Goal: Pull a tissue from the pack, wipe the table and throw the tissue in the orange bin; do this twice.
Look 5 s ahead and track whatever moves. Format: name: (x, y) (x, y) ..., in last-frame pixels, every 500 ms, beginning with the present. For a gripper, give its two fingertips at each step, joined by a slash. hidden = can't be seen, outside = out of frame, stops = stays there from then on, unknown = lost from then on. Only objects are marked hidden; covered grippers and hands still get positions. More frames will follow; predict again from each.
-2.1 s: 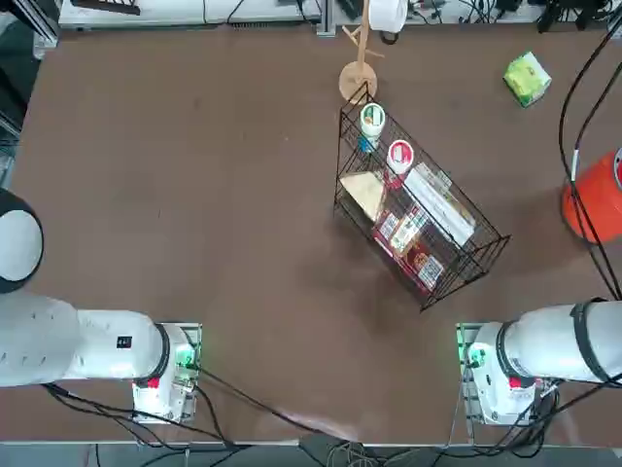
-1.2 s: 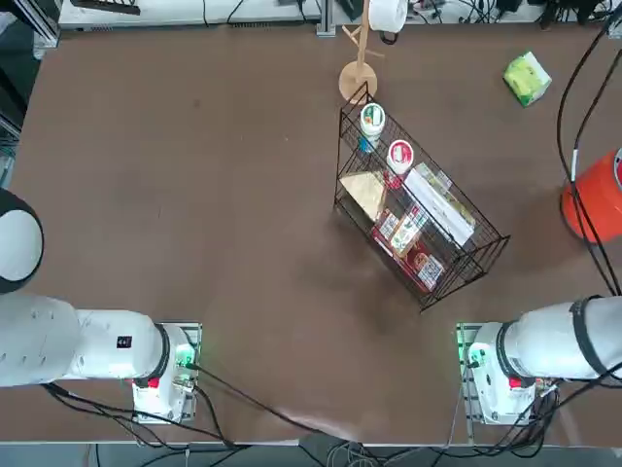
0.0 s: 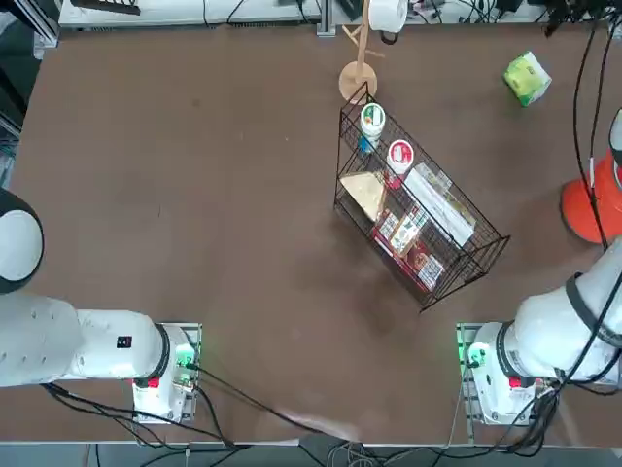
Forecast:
right gripper: (546, 34)/(550, 35) (542, 44)/(546, 46) (537, 54)/(541, 56) (533, 64)/(536, 67) stops

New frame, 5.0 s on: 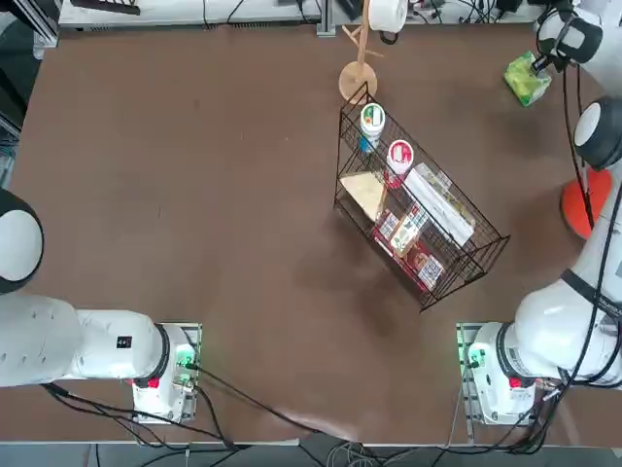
white tissue: (537, 67) (541, 64) (544, 62) (548, 57) (549, 53) (547, 51) (537, 54) (513, 80) (490, 123) (473, 157) (458, 172)
right gripper: (533, 68)/(535, 71) (539, 61)/(542, 64) (545, 55)/(548, 57) (553, 44)/(556, 46) (558, 33)/(561, 35) (558, 26)/(561, 28) (540, 28)/(543, 30) (512, 53)/(515, 54) (492, 99)/(496, 101) (476, 137)/(480, 139) (460, 157)/(464, 159)

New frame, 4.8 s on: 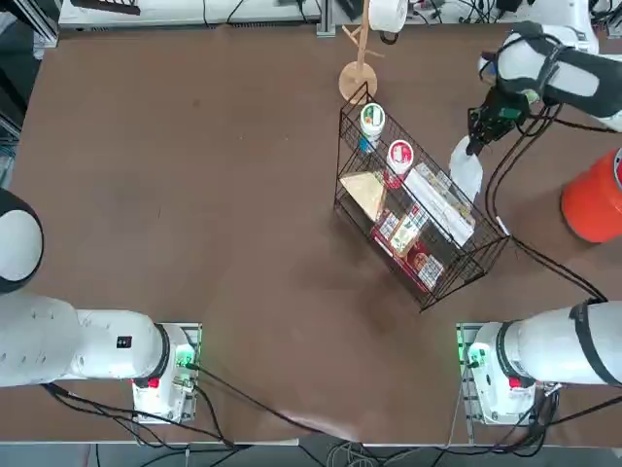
white tissue: (466, 169) (453, 175) (451, 184) (452, 190) (456, 194) (453, 195) (443, 190) (441, 188) (442, 189) (447, 193) (449, 195)
right gripper: (467, 152)/(471, 154) (455, 163)/(459, 165) (453, 176)/(457, 178) (455, 186)/(459, 188) (458, 192)/(462, 194) (454, 192)/(458, 194) (444, 188)/(448, 190) (440, 185)/(444, 187) (442, 187)/(446, 189) (447, 191)/(451, 193) (449, 193)/(453, 195)

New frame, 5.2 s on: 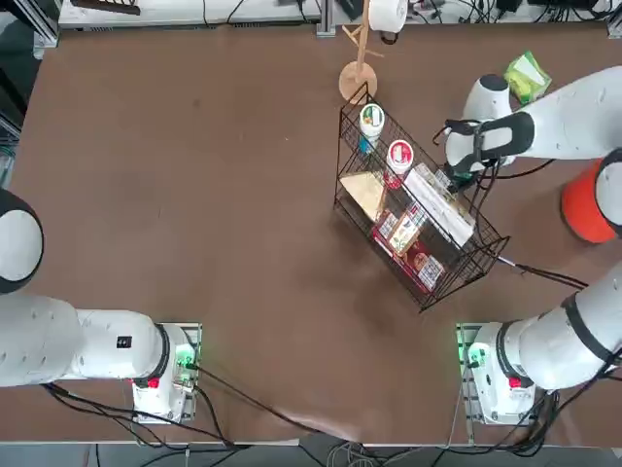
white tissue: (447, 195) (440, 188) (450, 195) (465, 195) (488, 179) (524, 162) (575, 150) (609, 144) (620, 148) stops
right gripper: (448, 192)/(452, 194) (439, 182)/(442, 184) (451, 188)/(456, 190) (468, 177)/(473, 179) (497, 156)/(502, 158) (537, 136)/(542, 137) (592, 113)/(596, 114) (617, 103)/(620, 104) outside outside outside

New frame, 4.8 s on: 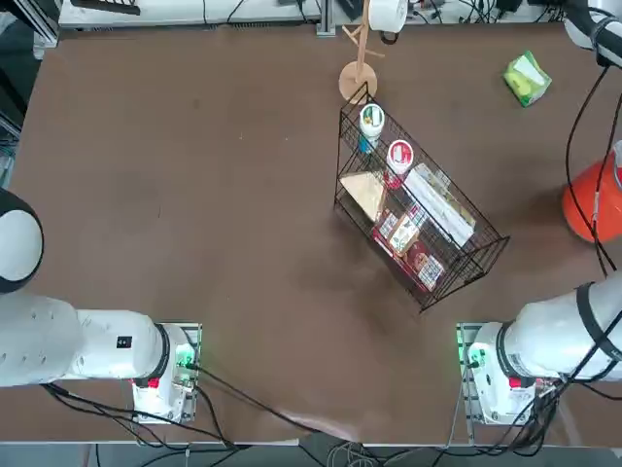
right gripper: outside outside outside outside (619, 148)/(620, 150) (618, 152)/(620, 154) (618, 150)/(620, 152) (618, 131)/(620, 132) (615, 130)/(619, 131) (609, 132)/(614, 133) (617, 139)/(620, 140)

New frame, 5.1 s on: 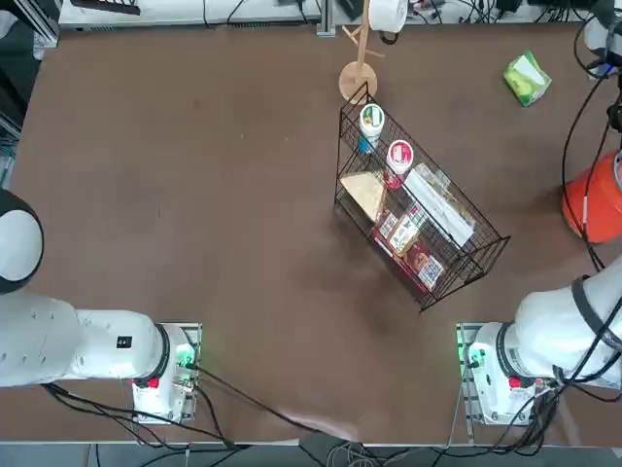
white tissue: (529, 70) (529, 70) (529, 70) (529, 70) (529, 70) hidden hidden hidden hidden (543, 70) (546, 69)
right gripper: (619, 141)/(620, 142) outside (593, 91)/(597, 92) (549, 83)/(553, 84) (528, 78)/(533, 79) (521, 75)/(529, 78) (520, 76)/(528, 79) (523, 77)/(527, 79) (530, 72)/(534, 74) (544, 64)/(547, 66) (553, 54)/(557, 55)

